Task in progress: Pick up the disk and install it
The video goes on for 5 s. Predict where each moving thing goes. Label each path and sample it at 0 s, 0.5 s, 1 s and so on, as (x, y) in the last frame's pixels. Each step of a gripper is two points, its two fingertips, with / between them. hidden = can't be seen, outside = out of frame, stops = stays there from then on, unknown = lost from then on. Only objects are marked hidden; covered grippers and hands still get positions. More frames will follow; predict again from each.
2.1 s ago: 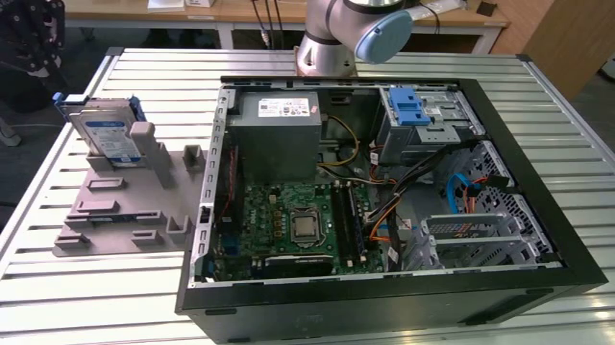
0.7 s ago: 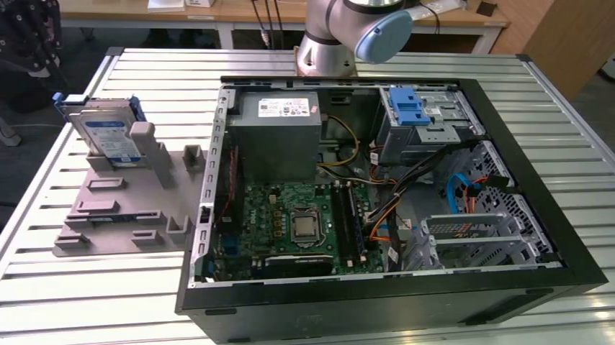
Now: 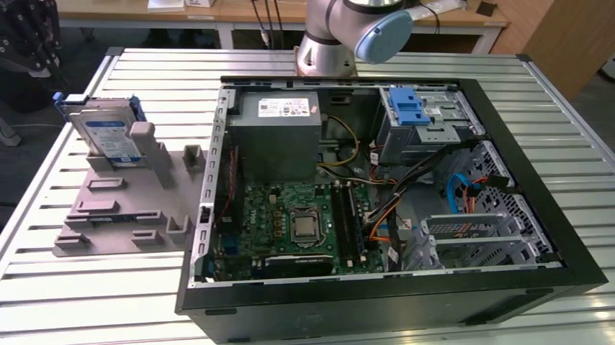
gripper: (63, 93)/(63, 93) (63, 93)/(63, 93) (64, 94)/(64, 94) (64, 95)/(64, 95) (65, 96)/(65, 97) (67, 99)/(67, 99) (69, 102)/(69, 102) (81, 103)/(76, 111) (83, 93)/(69, 115) stops

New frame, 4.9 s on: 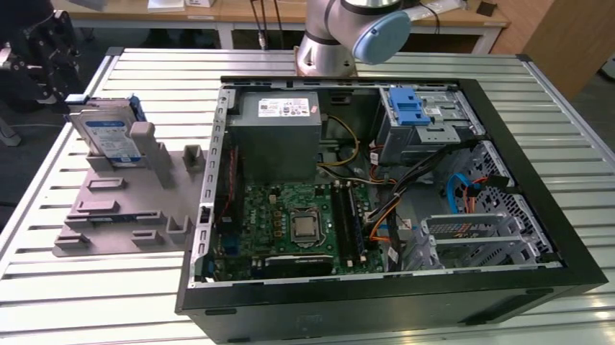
gripper: (81, 95)/(67, 117) (83, 94)/(69, 116) (85, 93)/(72, 115) (85, 93)/(72, 115) (85, 93)/(72, 115) (89, 98)/(76, 120) (89, 98)/(77, 120) (88, 99)/(75, 121) (89, 101)/(77, 122) (90, 103)/(78, 125) (92, 106)/(81, 128)

